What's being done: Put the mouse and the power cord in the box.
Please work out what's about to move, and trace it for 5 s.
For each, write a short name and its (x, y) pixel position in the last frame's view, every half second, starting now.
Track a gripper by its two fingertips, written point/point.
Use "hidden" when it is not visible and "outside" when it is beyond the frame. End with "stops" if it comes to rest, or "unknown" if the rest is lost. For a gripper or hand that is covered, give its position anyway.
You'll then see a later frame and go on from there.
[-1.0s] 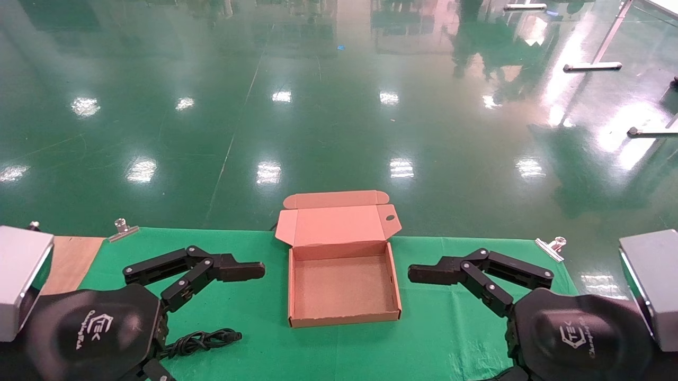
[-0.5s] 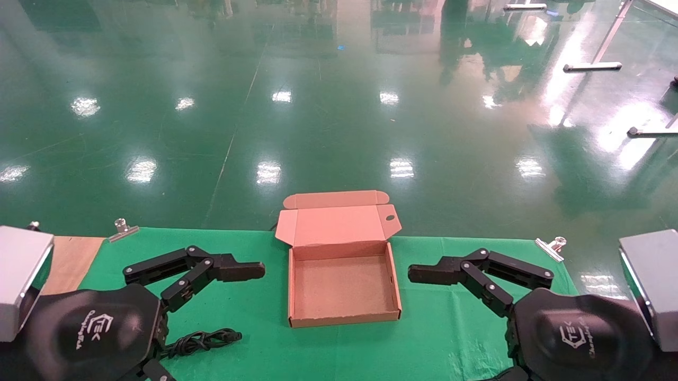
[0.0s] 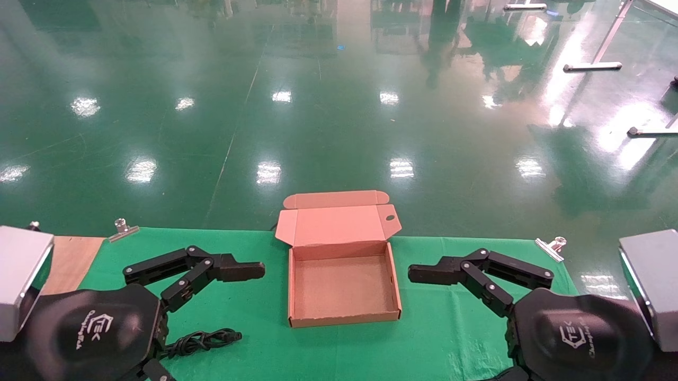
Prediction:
black bundled power cord: (197, 343) (197, 343) (197, 343) (197, 343) (197, 343) (197, 343) (197, 343) (195, 348) (193, 337) (226, 287) (268, 228)
black wired mouse: hidden hidden hidden hidden (568, 379) (568, 379) (568, 379) (568, 379) (562, 374) (506, 328) (439, 272)
robot's left gripper: (251, 380)/(253, 283) outside/(278, 303) (245, 377)/(246, 327) (196, 366)/(200, 323) (190, 365)/(194, 323) (186, 365)/(190, 324) (188, 363)/(190, 330) (190, 356)/(191, 340) (190, 340)/(191, 330) (216, 279)/(217, 270) (263, 220)/(264, 211)
robot's right gripper: outside/(416, 302) outside/(416, 316) outside/(442, 351) outside/(477, 355) outside/(473, 356) outside/(472, 357) outside/(477, 364) outside/(484, 380) (485, 366)/(483, 361) (470, 288)/(468, 284) (420, 222)/(419, 218)

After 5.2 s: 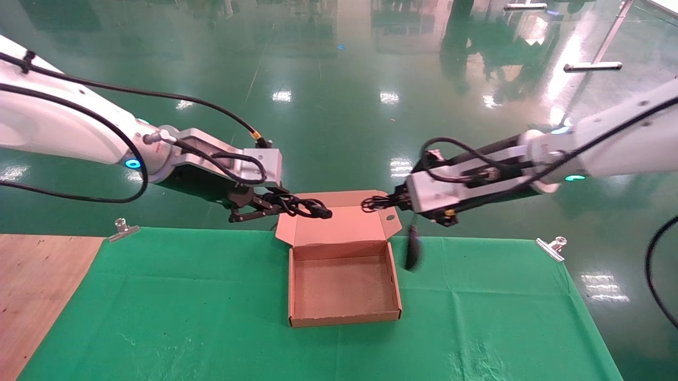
black bundled power cord: (285, 204) (324, 227) (340, 254) (347, 273) (352, 285) (355, 291) stops
black wired mouse: (412, 250) (426, 233) (433, 249) (421, 258) (408, 258) (377, 261) (342, 266) stops
robot's left gripper: (277, 218)/(278, 208) (323, 241)/(323, 232) (338, 263)/(336, 254) (345, 270)/(343, 262) (337, 266)/(333, 250) (299, 267)/(289, 238) (255, 270)/(241, 230) (248, 272)/(233, 232) (247, 272)/(233, 232) (250, 271)/(235, 230) (260, 266)/(244, 222)
robot's right gripper: (400, 212)/(399, 209) (402, 194)/(401, 191) (427, 209)/(426, 206) (424, 220)/(423, 217) (405, 221)/(404, 217) (355, 230)/(354, 226) (317, 260)/(316, 257) (331, 269)/(330, 266) (334, 268)/(333, 265) (335, 274)/(332, 263) (329, 305)/(330, 274)

